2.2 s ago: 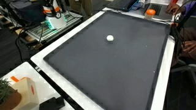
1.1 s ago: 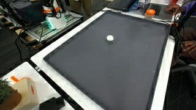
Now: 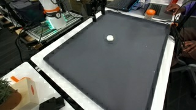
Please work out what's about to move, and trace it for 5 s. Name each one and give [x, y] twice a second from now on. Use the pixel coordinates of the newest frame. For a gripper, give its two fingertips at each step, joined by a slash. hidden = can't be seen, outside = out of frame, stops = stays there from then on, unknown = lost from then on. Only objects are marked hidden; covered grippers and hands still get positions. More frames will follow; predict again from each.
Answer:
gripper: [95, 22]/[103, 15] [98, 24]/[106, 17] [100, 33]/[107, 27] [104, 38]/[110, 32] [107, 41]/[112, 37] [110, 40]/[112, 38] [110, 40]/[110, 39] [105, 43]/[110, 38] [101, 43]/[108, 37] [100, 44]/[106, 40] [103, 41]/[109, 36]

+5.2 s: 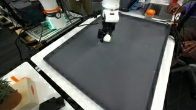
white dough ball: [107, 38] [104, 44] stops
gripper: [102, 42]/[109, 37] [100, 41]/[108, 36] [103, 34]/[112, 28] [105, 27]/[115, 21] [105, 27]/[116, 22] [104, 28]/[115, 25] [108, 35]/[118, 31] [102, 35]/[112, 31] [102, 37]/[112, 32] [100, 37]/[111, 31] [105, 42]/[115, 35]

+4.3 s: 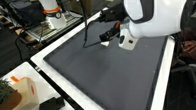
gripper: [100, 37]/[110, 31] [103, 40]/[113, 33] [108, 46]/[117, 37] [108, 49]/[116, 41] [107, 48]/[115, 41] [105, 51]/[113, 43] [104, 52]/[112, 44] [103, 51]/[111, 45] [100, 49]/[109, 43] [98, 46]/[107, 41] [98, 47]/[106, 41]

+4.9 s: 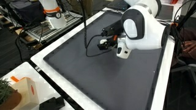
gripper: [98, 46]/[106, 41] [98, 46]/[106, 41] [100, 44]/[109, 39] [102, 47]/[112, 41] [105, 49]/[115, 43] [107, 48]/[117, 42] [106, 46]/[116, 40] [104, 47]/[113, 42] [103, 49]/[111, 44] [104, 48]/[113, 42] [103, 39]/[114, 32]

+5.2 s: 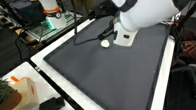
gripper: [100, 37]/[112, 29] [99, 37]/[111, 29] [98, 44]/[109, 35] [91, 48]/[101, 36] [96, 45]/[106, 34] [101, 43]/[112, 35] [99, 39]/[111, 30] [99, 40]/[110, 32] [104, 31]/[115, 22] [101, 35]/[111, 27] [101, 34]/[110, 27]

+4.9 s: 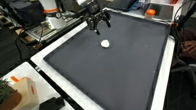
gripper: [100, 34]/[110, 27] [102, 34]/[111, 27] [103, 37]/[112, 30] [103, 38]/[113, 32] [104, 39]/[113, 33] [107, 39]/[116, 32] [109, 39]/[117, 31] [111, 37]/[119, 29] [110, 39]/[118, 31] [107, 41]/[116, 33] [106, 42]/[115, 35]

